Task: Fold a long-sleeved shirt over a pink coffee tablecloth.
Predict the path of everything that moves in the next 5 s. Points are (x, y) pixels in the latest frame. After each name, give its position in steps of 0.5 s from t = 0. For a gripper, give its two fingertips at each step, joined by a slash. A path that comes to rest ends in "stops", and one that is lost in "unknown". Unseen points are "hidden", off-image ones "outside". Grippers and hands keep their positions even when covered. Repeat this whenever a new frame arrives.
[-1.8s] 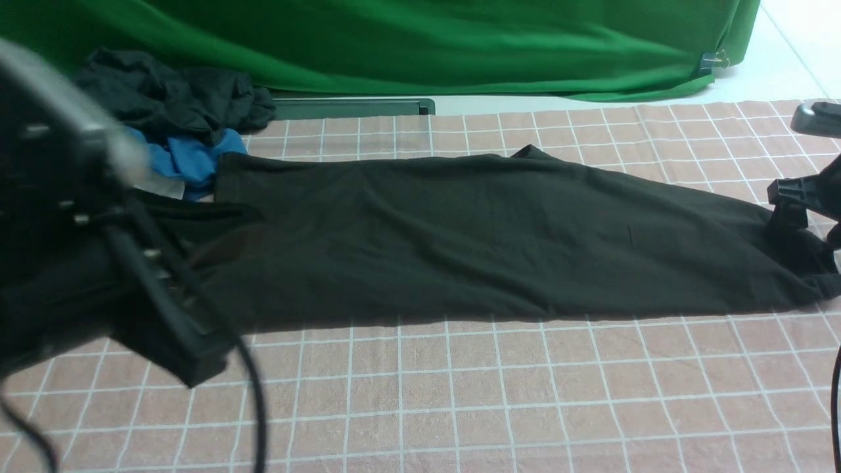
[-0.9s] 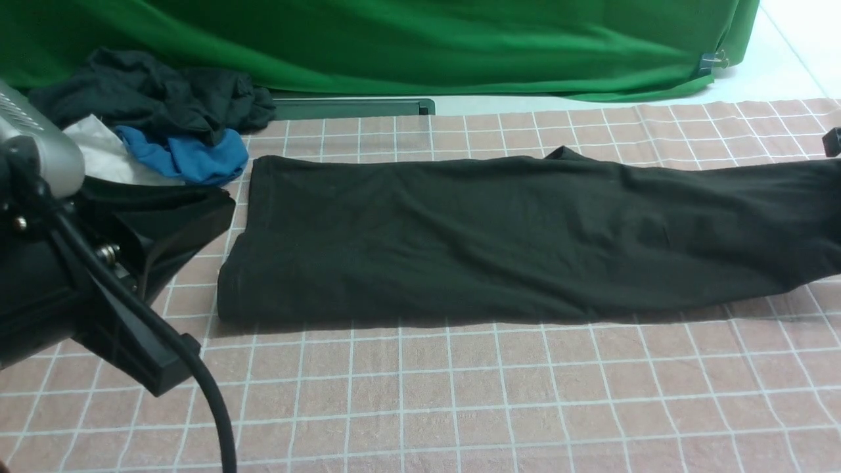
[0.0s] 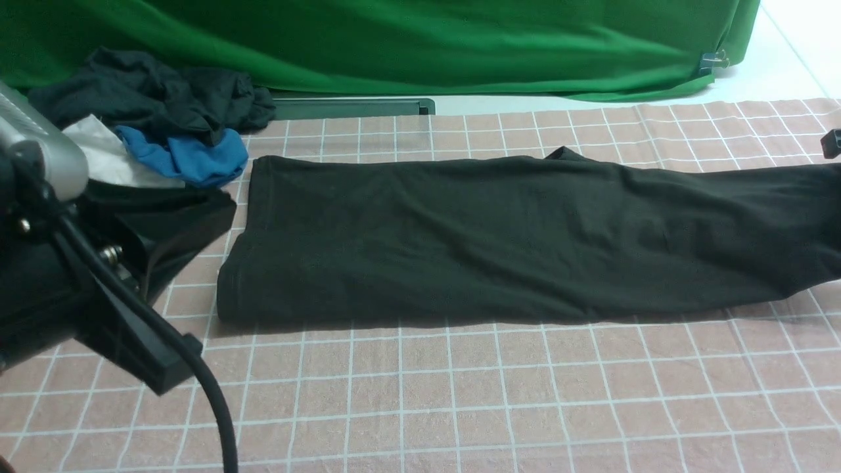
black long-sleeved shirt: (513, 239) (513, 239) (513, 239) (513, 239) (513, 235) (460, 235) (419, 234) (391, 237) (388, 240) stops
robot's left gripper: (213, 207)/(216, 209) (214, 131)/(216, 133) (233, 154)/(236, 156) (239, 177)/(241, 179) (237, 190)/(239, 192) (237, 193)/(239, 195) (236, 197)/(238, 199) (160, 222)/(163, 225) (154, 232)/(157, 234) stops
robot's right gripper: outside outside (840, 190)/outside (838, 189)/outside (819, 153)/(829, 153) (636, 104)/(643, 105) (479, 88)/(487, 89) (305, 119)/(312, 119) (274, 162)/(281, 162) (257, 173)/(265, 174) (228, 180)/(260, 185)

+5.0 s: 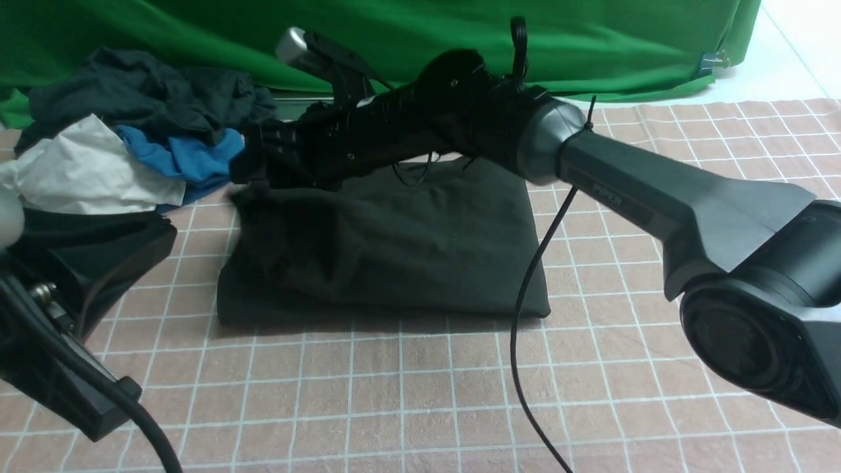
robot's left gripper: (153, 233)/(156, 235) (193, 226)/(195, 227) (246, 190)/(248, 190) (255, 301)/(257, 302) (184, 159)/(187, 160) (44, 187)/(47, 189) (39, 279)/(42, 281) stops
robot's right gripper: (228, 180)/(260, 185) (397, 118)/(405, 117) (533, 202)/(540, 199) (530, 258)/(537, 255) (609, 173)/(619, 170) (744, 132)/(758, 128) outside outside outside outside outside

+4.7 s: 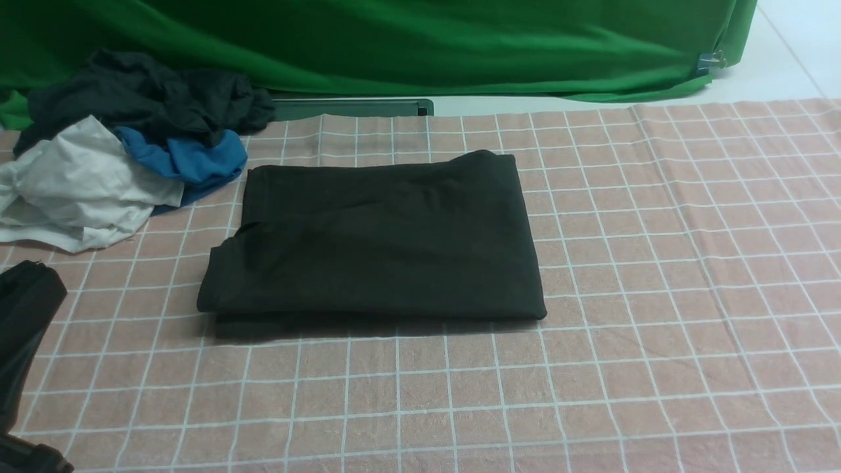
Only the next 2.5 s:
robot's left gripper: (39, 280)/(42, 281) (39, 280)/(42, 281) (39, 280)/(42, 281) (28, 284)/(32, 285) (68, 398)/(71, 399) (66, 401)/(69, 401)

